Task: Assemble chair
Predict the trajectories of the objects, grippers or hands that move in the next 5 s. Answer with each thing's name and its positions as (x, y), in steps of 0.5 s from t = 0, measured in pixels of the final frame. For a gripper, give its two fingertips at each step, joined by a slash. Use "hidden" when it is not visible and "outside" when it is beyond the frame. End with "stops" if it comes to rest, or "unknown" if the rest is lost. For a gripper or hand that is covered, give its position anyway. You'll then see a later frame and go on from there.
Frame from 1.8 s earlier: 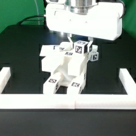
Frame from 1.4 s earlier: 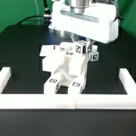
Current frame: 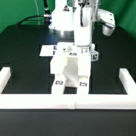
white chair assembly: (73, 67) (75, 67) (79, 67) (79, 67) (79, 67) (79, 67) (79, 67) (79, 67) (79, 67) (80, 67) (82, 67)
white tagged cube nut: (85, 48) (88, 48) (92, 48) (92, 48) (92, 48) (92, 48) (92, 48) (92, 48) (93, 48) (93, 48) (95, 48)
gripper: (87, 48)/(86, 52) (90, 49)/(87, 52) (95, 48)/(91, 53) (93, 44)/(91, 55) (89, 45)/(96, 55) (87, 44)/(103, 52) (82, 47)/(104, 51) (87, 48)/(98, 50) (89, 48)/(97, 51) (91, 47)/(96, 51) (94, 47)/(96, 52)

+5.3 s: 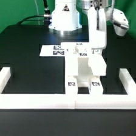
white chair assembly: (83, 67) (86, 66) (88, 66) (89, 66) stops
white tagged cube nut: (96, 48) (99, 48) (103, 48) (104, 49) (104, 49) (104, 49) (104, 49) (103, 48) (102, 48) (102, 48) (103, 48)
gripper: (96, 47)/(97, 52) (100, 47)/(98, 52) (104, 47)/(101, 52) (105, 45)/(101, 54) (101, 45)/(105, 55) (97, 45)/(109, 54) (95, 45)/(112, 52) (90, 47)/(111, 52) (95, 48)/(105, 51) (96, 48)/(104, 51) (99, 47)/(102, 52)

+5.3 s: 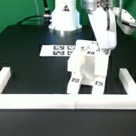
white chair assembly: (89, 65) (93, 65) (93, 65) (92, 65) (91, 66) (89, 66) (89, 67) stops
white tagged cube nut: (104, 48) (108, 49) (109, 50) (108, 49) (106, 49) (104, 50) (104, 50) (104, 50) (104, 50) (104, 50) (102, 50)
gripper: (101, 47)/(103, 52) (104, 46)/(104, 53) (102, 45)/(106, 55) (97, 46)/(109, 55) (87, 49)/(101, 57) (85, 50)/(100, 58) (90, 45)/(105, 52) (89, 46)/(110, 51) (89, 48)/(113, 50) (88, 49)/(113, 49) (95, 50)/(109, 50)

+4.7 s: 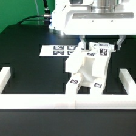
white chair assembly: (89, 67) (88, 67) (88, 67) (88, 67) (89, 67) (91, 67) (93, 66) stops
white tagged cube nut: (104, 50) (102, 50) (102, 50) (103, 50) (104, 50) (106, 50) (108, 50) (108, 50) (107, 50) stops
gripper: (89, 49)/(114, 50) (96, 50)/(107, 50) (97, 49)/(107, 51) (98, 48)/(106, 51) (100, 48)/(105, 52) (103, 48)/(105, 52) (106, 48)/(106, 52) (100, 44)/(109, 54) (97, 45)/(116, 53) (97, 48)/(120, 52) (94, 50)/(119, 51)

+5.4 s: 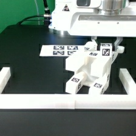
white chair assembly: (92, 66) (91, 66) (92, 66) (94, 65) (96, 65) (96, 65) (96, 65) (96, 65) (96, 65) (96, 65) (98, 64)
gripper: (100, 50)/(111, 51) (100, 50)/(111, 51) (101, 49)/(111, 52) (103, 48)/(111, 52) (104, 47)/(112, 54) (100, 45)/(116, 55) (96, 47)/(118, 53) (94, 49)/(118, 52) (98, 50)/(113, 51) (100, 50)/(111, 51) (101, 49)/(111, 52)

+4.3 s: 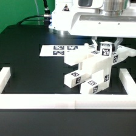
white chair assembly: (96, 65) (96, 65) (100, 64) (103, 63) (107, 62) (110, 62) (113, 63) (117, 65) stops
white tagged cube nut: (106, 50) (106, 50) (107, 50) (109, 49) (111, 49) (114, 49) (122, 52) (132, 56) (132, 56) (132, 56) (131, 56)
gripper: (100, 50)/(111, 51) (101, 50)/(111, 51) (102, 49)/(112, 52) (105, 48)/(112, 52) (110, 48)/(114, 53) (113, 48)/(114, 53) (115, 48)/(115, 54) (112, 46)/(117, 56) (108, 46)/(120, 56) (104, 41)/(117, 50) (102, 37)/(114, 45)

